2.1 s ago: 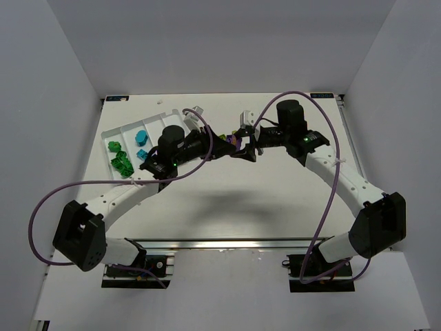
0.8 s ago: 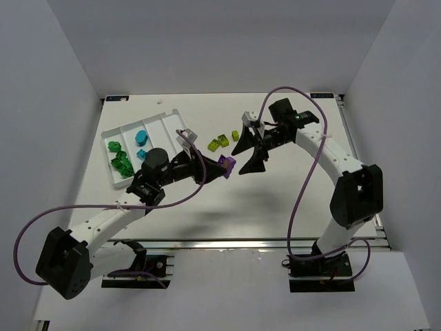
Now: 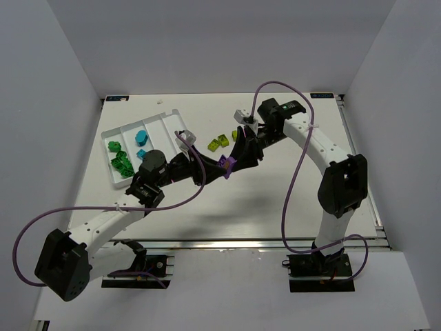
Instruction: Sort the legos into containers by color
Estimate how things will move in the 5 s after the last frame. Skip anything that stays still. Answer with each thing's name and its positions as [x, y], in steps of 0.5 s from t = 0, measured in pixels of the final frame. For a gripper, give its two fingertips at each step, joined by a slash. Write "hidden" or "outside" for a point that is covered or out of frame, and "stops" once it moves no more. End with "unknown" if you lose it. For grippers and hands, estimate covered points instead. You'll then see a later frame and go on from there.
purple rectangular lego brick: [223, 162] [223, 163] [215, 158] [186, 132] hidden [163, 143] [162, 144] [162, 144] [162, 144] hidden hidden
purple rounded lego with orange pattern: [229, 168] [228, 170] [231, 173] [238, 174] [239, 162] [238, 159] [204, 158] [174, 152] [165, 153] hidden hidden
robot's left gripper: [223, 165]/[227, 170] [221, 166]/[225, 171] [215, 161]/[219, 165] [184, 137]/[190, 137] [161, 139]/[168, 135] [154, 139]/[167, 132] [145, 138]/[160, 129] [132, 171]/[150, 157] [134, 171]/[151, 157] [172, 158]/[177, 156] [206, 145]/[222, 148]
robot's right gripper: [230, 170]/[226, 164] [230, 171]/[226, 165] [234, 175]/[230, 169] [240, 177]/[238, 169] [240, 165]/[241, 158] [239, 162]/[240, 155] [209, 162]/[210, 155] [169, 153]/[172, 148] [165, 152]/[174, 138] [225, 121]/[225, 121] [255, 144]/[261, 131]

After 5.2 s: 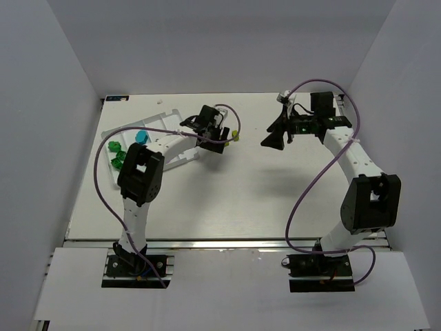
lime green lego brick: hidden [214, 145] [213, 146] hidden [179, 128] [180, 134] stops
robot's left gripper: [206, 146]/[221, 151] [208, 142]/[219, 148] [210, 144]/[216, 146] [191, 130]/[199, 130] [175, 126]/[182, 124] [168, 127]/[183, 123] [166, 135]/[186, 130] [159, 142]/[180, 137] [154, 150]/[175, 143] [153, 151]/[174, 144] [154, 155]/[173, 147]
robot's right gripper: [261, 143]/[267, 131] [268, 141]/[273, 130] [268, 143]/[273, 133] [270, 147]/[274, 140] [268, 149]/[273, 142] [268, 150]/[272, 142] [250, 162]/[256, 145] [234, 144]/[240, 127] [223, 148]/[232, 136] [223, 153]/[235, 144] [220, 145]/[227, 140]

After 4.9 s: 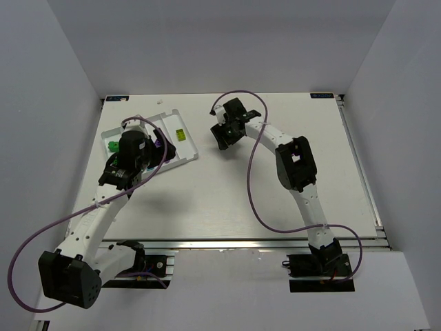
lime green lego brick: hidden [217, 141] [197, 138] [184, 142] [187, 151] stops
robot's left gripper: [154, 155]/[173, 147] [153, 157]/[173, 149] [153, 157]/[172, 149] [151, 157]/[171, 149] [150, 158]/[170, 149] [152, 161]/[170, 151] [164, 159]/[171, 154] [161, 162]/[174, 153] stops
robot's right gripper: [220, 149]/[230, 142] [219, 143]/[224, 139] [198, 142]/[202, 137] [183, 145]/[186, 140] [180, 146]/[189, 132] [209, 125]/[210, 123] [231, 131]/[238, 124] [236, 137]/[249, 132] [227, 133]/[238, 129] [233, 133]/[239, 131] [228, 137]/[232, 135]

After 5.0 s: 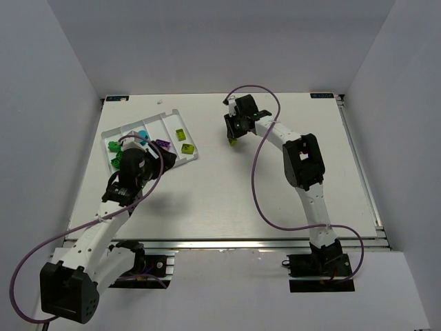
small lime green lego brick: [232, 140] [210, 132] [187, 130] [181, 132] [183, 135] [189, 144] stops
robot's left gripper: [161, 163]/[175, 155] [159, 163]/[173, 154] [156, 162]/[170, 154] [156, 163]/[170, 155] [156, 163]/[170, 155] [153, 164]/[170, 154] [160, 160]/[176, 151] [166, 153]/[182, 146] stops
robot's right gripper: [228, 137]/[232, 135] [201, 128]/[204, 126] [177, 123]/[180, 122] [178, 125]/[181, 124] [178, 127]/[183, 124] [179, 135]/[190, 126] [228, 104]/[241, 91] [273, 129]/[292, 124] [278, 135]/[297, 130] stops

